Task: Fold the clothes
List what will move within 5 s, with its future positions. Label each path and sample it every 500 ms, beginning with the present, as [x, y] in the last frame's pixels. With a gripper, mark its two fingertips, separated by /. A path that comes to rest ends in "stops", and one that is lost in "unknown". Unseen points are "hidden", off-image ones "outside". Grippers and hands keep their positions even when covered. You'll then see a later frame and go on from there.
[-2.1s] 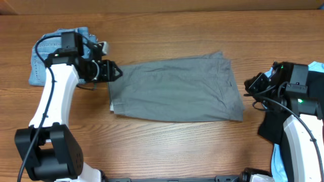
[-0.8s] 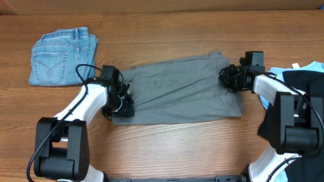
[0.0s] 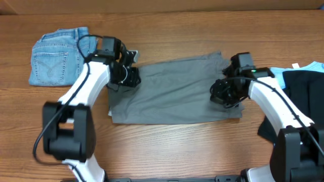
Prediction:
gray shorts: [177, 92] [177, 92] [177, 92] [179, 93] [183, 94] [187, 96] [179, 96] [170, 96] [160, 96] [157, 96] [156, 97]
robot's left gripper: [136, 80]/[140, 81] [125, 86]/[134, 86] [113, 73]/[126, 72] [143, 88]/[147, 88] [137, 116]/[142, 117] [123, 114]/[126, 114] [149, 82]/[155, 83] [155, 96]/[159, 97] [129, 98]/[139, 98] [110, 82]/[127, 81] [92, 88]/[116, 83]
robot's right gripper: [212, 99]/[212, 99] [222, 114]/[222, 114] [229, 117]/[229, 117] [198, 99]/[198, 99] [201, 115]/[201, 115] [215, 116]/[215, 116] [215, 94]/[215, 94] [204, 102]/[205, 102] [214, 115]/[214, 115] [217, 119]/[217, 119] [210, 88]/[213, 88]

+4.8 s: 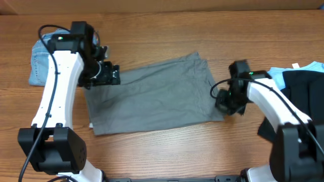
gray shorts: [156, 97] [156, 97] [156, 97] [156, 97] [156, 97] [156, 97] [170, 98] [174, 99] stops
robot's left gripper: [97, 85]/[119, 83] [98, 88]/[121, 82] [96, 86]/[120, 82] [91, 86]/[116, 83] [91, 85]/[117, 81] [93, 86]/[118, 82] [93, 86]/[118, 82] [81, 94]/[106, 88] [93, 115]/[112, 107] [102, 120]/[119, 113] [108, 114]/[126, 108]
robot's right gripper: [218, 107]/[220, 108] [199, 92]/[201, 92] [211, 102]/[212, 102] [223, 105]/[223, 105] [202, 87]/[214, 90] [204, 108]/[204, 108] [221, 109]/[221, 109] [215, 99]/[215, 99] [207, 106]/[207, 106] [205, 110]/[205, 110] [204, 109]/[204, 109]

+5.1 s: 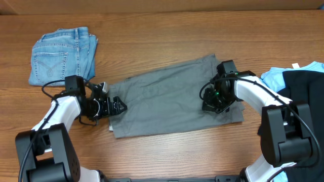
gray shorts: [174, 99] [179, 99] [171, 100] [145, 97] [130, 90] [124, 86] [126, 85] stops
robot's left gripper: [111, 113]/[127, 108] [127, 109]/[134, 106] [124, 113]/[125, 113] [77, 76]/[77, 75] [98, 73]/[98, 73] [128, 79]/[131, 79] [124, 81]/[148, 76] [115, 69]/[125, 68] [137, 66]/[137, 66] [154, 66]/[157, 66] [135, 61]/[136, 61]
robot's right gripper: [204, 108]/[204, 109] [203, 108]/[203, 108] [204, 111]/[204, 111] [204, 99]/[204, 99] [205, 98]/[205, 98] [205, 98]/[205, 98] [205, 98]/[205, 98] [205, 98]/[205, 98] [205, 98]/[205, 98] [200, 93]/[201, 93] [193, 88]/[195, 88]

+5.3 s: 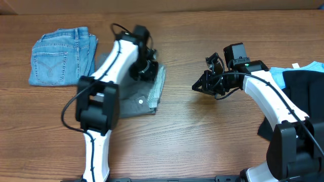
gray shorts: [127, 85] [127, 85] [127, 85] [127, 85] [127, 85] [127, 85] [127, 86] [136, 89] [147, 93] [158, 96] [163, 99]
robot's left gripper: [154, 81]/[154, 81] [138, 63]/[147, 64] [115, 66]/[116, 66] [109, 82]/[111, 82] [98, 86]/[103, 85] [119, 89]/[124, 88] [113, 90]/[122, 88] [99, 67]/[114, 65] [141, 74]/[141, 74] [130, 97]/[131, 97] [112, 89]/[117, 89]
robot's right gripper: [193, 88]/[194, 89] [183, 72]/[184, 73] [144, 102]/[145, 102] [153, 110]/[153, 110] [156, 106]/[157, 106] [143, 93]/[144, 93] [143, 102]/[143, 102] [177, 101]/[177, 101] [182, 91]/[182, 91] [181, 111]/[181, 111] [187, 114]/[187, 114]

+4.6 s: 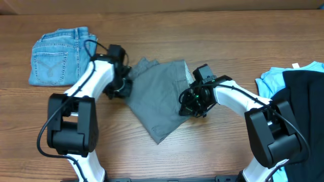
gray shorts: [160, 97] [163, 100] [165, 102] [165, 102] [173, 101] [182, 100] [182, 100] [184, 100] [180, 96] [167, 84] [143, 70]
robot's left gripper: [122, 96]/[125, 97] [117, 79]/[123, 79] [152, 79]/[157, 81] [134, 93]/[138, 94] [120, 78]/[139, 78] [137, 92]/[155, 88] [140, 98]/[159, 89] [151, 99]/[169, 91] [168, 98]/[178, 95] [171, 101]/[171, 100] [128, 55]/[128, 55]
robot's right gripper: [180, 114]/[180, 114] [186, 106]/[187, 106] [183, 95]/[183, 95] [186, 113]/[186, 113] [200, 108]/[200, 108] [208, 102]/[208, 102] [193, 101]/[194, 101] [193, 111]/[194, 112] [193, 110]/[194, 111] [194, 112]/[194, 112] [198, 80]/[199, 81]

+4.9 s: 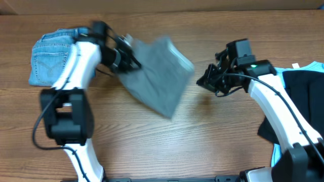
gray shorts: [156, 75] [90, 49] [70, 50] [60, 48] [54, 37] [45, 42] [45, 58] [44, 61] stops
folded blue jeans: [63, 57] [63, 57] [59, 58] [51, 60] [47, 61] [46, 61] [46, 61] [46, 61] [46, 61] [46, 61] hidden
robot's left gripper: [141, 67]/[141, 67] [77, 43]/[77, 43] [47, 49]/[47, 49] [38, 49]/[38, 49] [40, 31]/[40, 31] [26, 47]/[27, 47] [13, 73]/[32, 59] [5, 51]/[8, 48] [56, 69]/[59, 67] [58, 64]/[67, 60] [75, 59]/[111, 64]
robot's right gripper: [197, 84]/[198, 84] [199, 84]/[200, 85] [199, 86]/[201, 86] [200, 87]/[201, 87] [200, 88]/[201, 88] [200, 88]/[201, 89] [200, 88]/[201, 89] [200, 87]/[201, 88] [200, 87]/[201, 87] [207, 69]/[210, 70] [209, 61]/[223, 58]

